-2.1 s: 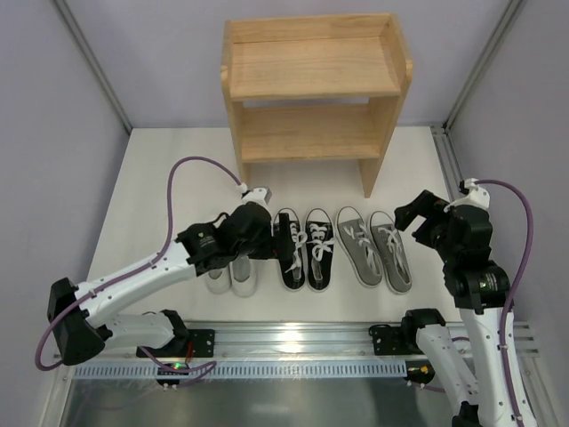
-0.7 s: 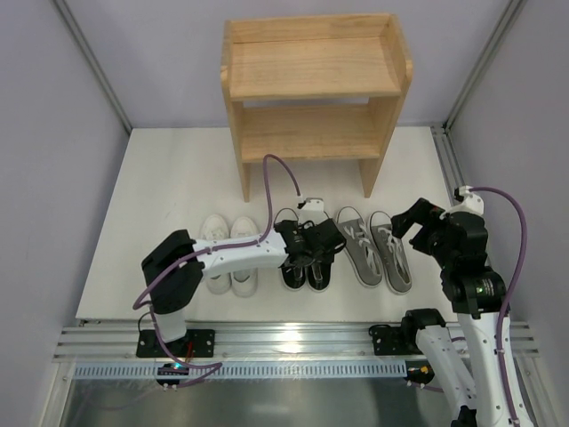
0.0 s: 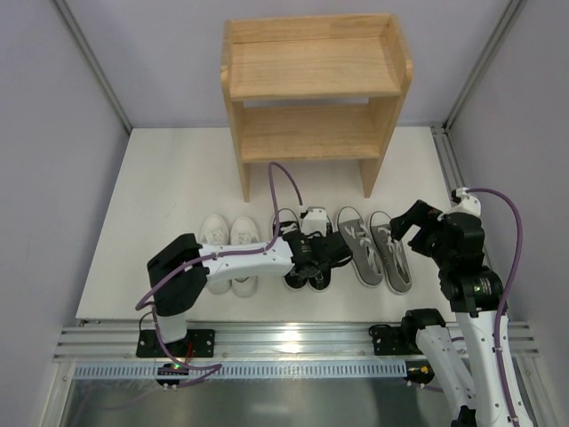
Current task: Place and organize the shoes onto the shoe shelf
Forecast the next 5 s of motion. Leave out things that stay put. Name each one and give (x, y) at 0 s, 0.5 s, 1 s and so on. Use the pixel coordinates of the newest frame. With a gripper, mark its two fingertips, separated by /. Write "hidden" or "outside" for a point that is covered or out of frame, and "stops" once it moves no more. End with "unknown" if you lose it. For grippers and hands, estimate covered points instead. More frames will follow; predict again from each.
black sneaker: (290, 249) (290, 249) (290, 248) (285, 246) (283, 231) (291, 197) (297, 163) (296, 139) (290, 129) stops
black sneaker: (318, 249) (318, 249) (318, 249) (314, 248) (315, 231) (326, 196) (331, 165) (328, 141) (322, 130) stops
robot's left gripper: (305, 258)/(318, 258) (299, 265)/(314, 265) (306, 262)/(307, 262) (299, 262)/(300, 262) (299, 243)/(299, 243) (307, 209)/(308, 210) (305, 171)/(305, 171) (309, 154)/(309, 154) (305, 142)/(305, 142) (307, 135)/(307, 135) (300, 122)/(309, 121)
robot's right gripper: (393, 221)/(423, 234) (392, 222)/(422, 236) (392, 223)/(422, 236) (392, 223)/(422, 236) (392, 223)/(422, 236) (390, 224)/(420, 237) (389, 227)/(418, 240) (387, 228)/(416, 241) stops

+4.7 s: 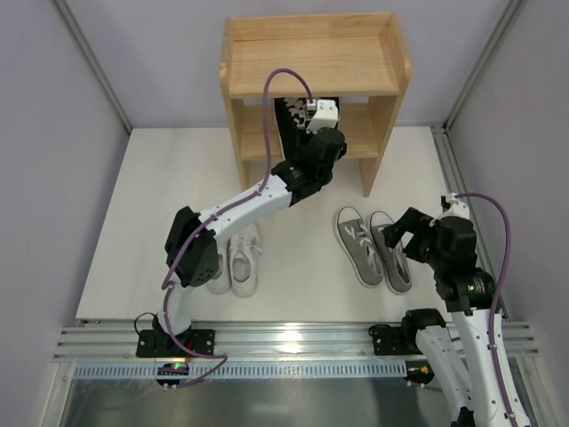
white sneaker: (215, 254) (215, 254) (215, 254) (215, 254) (215, 254) (211, 254) (221, 258) (263, 208) (289, 101) (247, 48) (232, 41)
white sneaker: (244, 256) (244, 256) (244, 256) (244, 256) (244, 256) (246, 256) (257, 262) (305, 230) (344, 141) (310, 68) (293, 48)
robot's left gripper: (307, 135)/(308, 135) (296, 121)/(310, 119) (272, 138)/(309, 135) (232, 234)/(267, 232) (212, 266)/(246, 262) (231, 271)/(233, 270) (240, 276)/(241, 276) (275, 250)/(276, 251) (293, 167)/(294, 168) (259, 80)/(261, 80) (260, 67)/(261, 67)
robot's right gripper: (385, 230)/(414, 242) (385, 230)/(414, 242) (385, 229)/(413, 241) (381, 230)/(409, 241) (375, 231)/(402, 242) (375, 231)/(402, 242) (377, 231)/(403, 242) stops

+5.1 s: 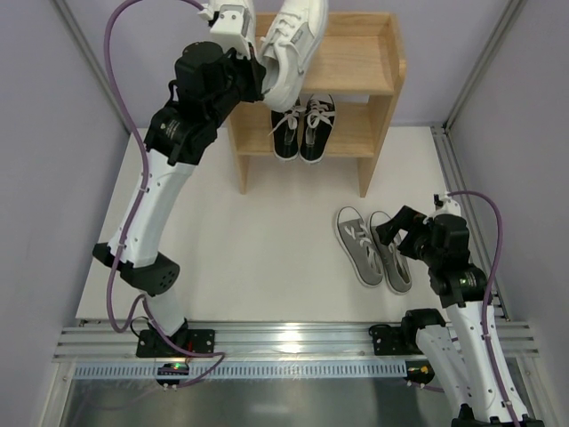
wooden shoe shelf: (309, 94) (307, 93) (307, 93) (307, 93) (307, 93) (307, 93) (307, 93) (309, 93) (311, 103) (316, 113) (316, 113)
black sneaker: (285, 125) (284, 122) (284, 122) (284, 122) (284, 122) (284, 122) (284, 122) (285, 123) (286, 135) (289, 148) (289, 148)
black sneaker: (317, 127) (316, 125) (316, 125) (316, 125) (316, 125) (316, 125) (316, 125) (317, 125) (319, 136) (322, 148) (322, 148)
white sneaker: (235, 41) (249, 44) (261, 51) (261, 52) (261, 52) (261, 52) (261, 52) (263, 54) (262, 68) (263, 82) (263, 82)
white sneaker: (294, 48) (307, 55) (305, 72) (305, 72) (305, 72) (305, 72) (305, 72) (307, 73) (311, 85) (316, 98) (317, 98)
robot's left gripper: (263, 68)/(264, 68) (268, 63)/(275, 64) (241, 43)/(276, 44) (178, 104)/(218, 95) (208, 157)/(243, 155) (206, 148)/(239, 148) (229, 133)/(255, 137) (234, 133)/(239, 134) (235, 150)/(240, 150) (235, 165)/(244, 166) (217, 172)/(250, 176)
robot's right gripper: (379, 228)/(406, 240) (379, 228)/(406, 240) (378, 229)/(406, 240) (383, 203)/(410, 215) (374, 173)/(403, 181) (373, 156)/(406, 158) (366, 137)/(392, 137) (376, 132)/(383, 132) (380, 139)/(385, 138) (372, 149)/(398, 149) (371, 162)/(400, 166)

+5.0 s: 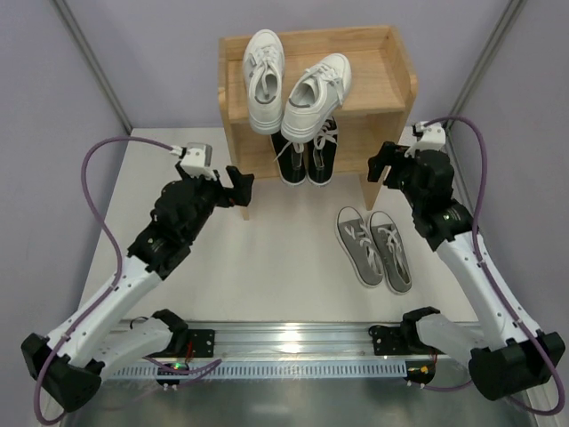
white sneaker: (317, 98) (317, 98) (317, 98) (316, 98) (312, 99) (308, 100) (302, 100) (302, 100) (302, 100) (302, 99) (303, 93)
robot's left gripper: (218, 171)/(251, 175) (195, 191)/(226, 195) (173, 192)/(206, 192) (151, 152)/(191, 140) (153, 112)/(184, 99) (198, 100)/(211, 93) (207, 103)/(218, 97) (208, 107)/(218, 101) stops
robot's right gripper: (371, 161)/(400, 164) (360, 153)/(375, 153) (365, 65)/(366, 65) (350, 88)/(351, 89) (350, 88)/(351, 88) (335, 86)/(336, 86) (323, 77)/(325, 77) (355, 120)/(356, 120) (309, 184)/(309, 183) (291, 145)/(292, 144) (290, 126)/(290, 126)

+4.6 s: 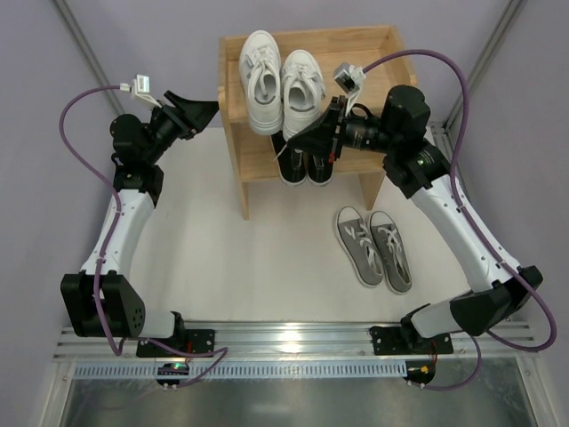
white sneaker: (261, 83) (261, 83) (261, 83) (261, 83) (260, 80) (260, 80) (260, 80) (257, 82) (249, 87) (252, 88) (257, 90)
white sneaker: (302, 98) (303, 92) (304, 87) (304, 86) (302, 85) (301, 85) (301, 85) (298, 86) (288, 90) (292, 91) (298, 93)
robot's left gripper: (209, 109)/(219, 103) (209, 109)/(219, 104) (209, 109)/(219, 104) (210, 109)/(219, 104) (210, 112)/(219, 107) (210, 112)/(219, 107) (211, 112)/(219, 107) (213, 112)/(221, 108) (216, 110)/(224, 106) (221, 111)/(230, 108) (200, 112)/(211, 110)
robot's right gripper: (290, 141)/(290, 141) (289, 125)/(290, 125) (290, 159)/(291, 159) (254, 144)/(254, 143) (249, 131)/(250, 131) (280, 127)/(281, 126) (338, 63)/(339, 63) (323, 78)/(324, 78) (308, 84)/(309, 84) (327, 85)/(329, 85) (386, 108)/(387, 108)

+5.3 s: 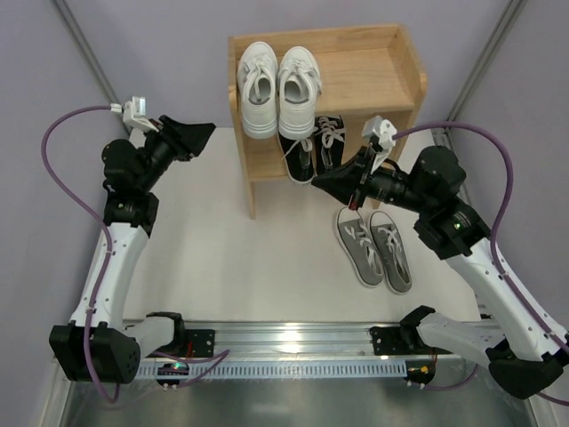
robot's left gripper: (204, 126)/(213, 125) (209, 130)/(217, 129) (210, 132)/(217, 130) (207, 134)/(215, 133) (209, 136)/(216, 135) (207, 142)/(214, 141) (208, 200)/(216, 200) (209, 215)/(219, 216) stops
robot's right gripper: (314, 179)/(314, 178) (297, 146)/(297, 145) (297, 143)/(297, 143) (301, 178)/(301, 177) (259, 137)/(259, 136) (276, 166)/(276, 165) (344, 228)/(375, 225) (370, 241)/(403, 247) (370, 255)/(386, 259) (366, 257)/(373, 259) (359, 244)/(382, 252)

